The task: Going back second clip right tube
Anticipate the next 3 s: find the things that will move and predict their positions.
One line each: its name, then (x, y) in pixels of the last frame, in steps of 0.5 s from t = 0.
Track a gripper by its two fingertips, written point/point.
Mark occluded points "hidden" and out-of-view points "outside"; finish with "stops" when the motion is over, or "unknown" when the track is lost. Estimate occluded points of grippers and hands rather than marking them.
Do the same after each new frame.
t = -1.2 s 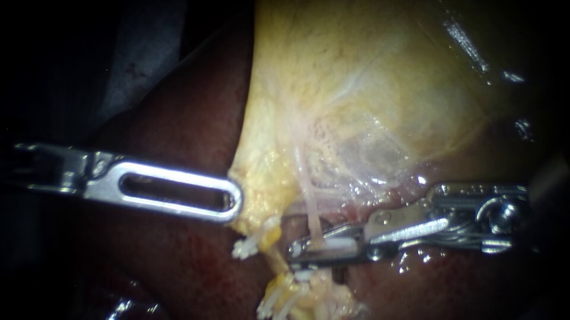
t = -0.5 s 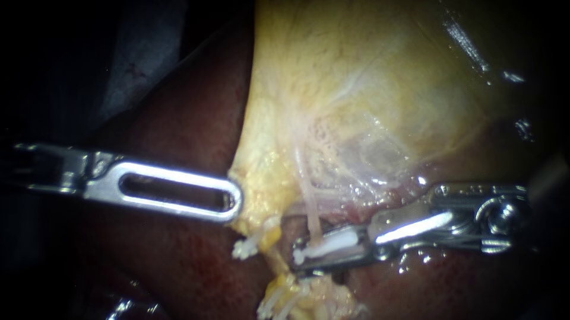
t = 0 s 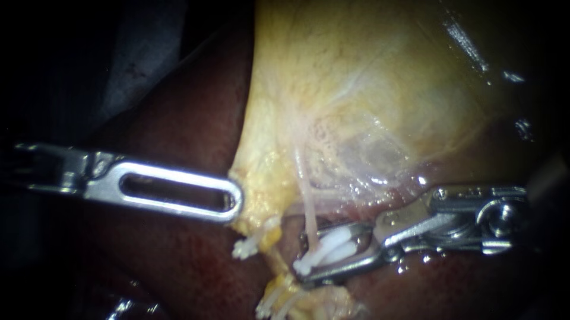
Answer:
yellow gallbladder: (367, 96) (367, 96) (367, 96) (367, 96) (369, 96) (375, 97) (387, 100)
left gripper: (241, 204)/(239, 197) (242, 203)/(239, 196) (242, 202)/(239, 195) (242, 200)/(240, 194) (244, 199)/(241, 193) (260, 204)/(258, 198) (295, 218)/(291, 212)
right gripper: (302, 238)/(301, 284) (331, 218)/(334, 266) (359, 197)/(367, 249) (388, 160)/(397, 217) (398, 129)/(406, 195) (388, 139)/(394, 209) (386, 142)/(391, 212)

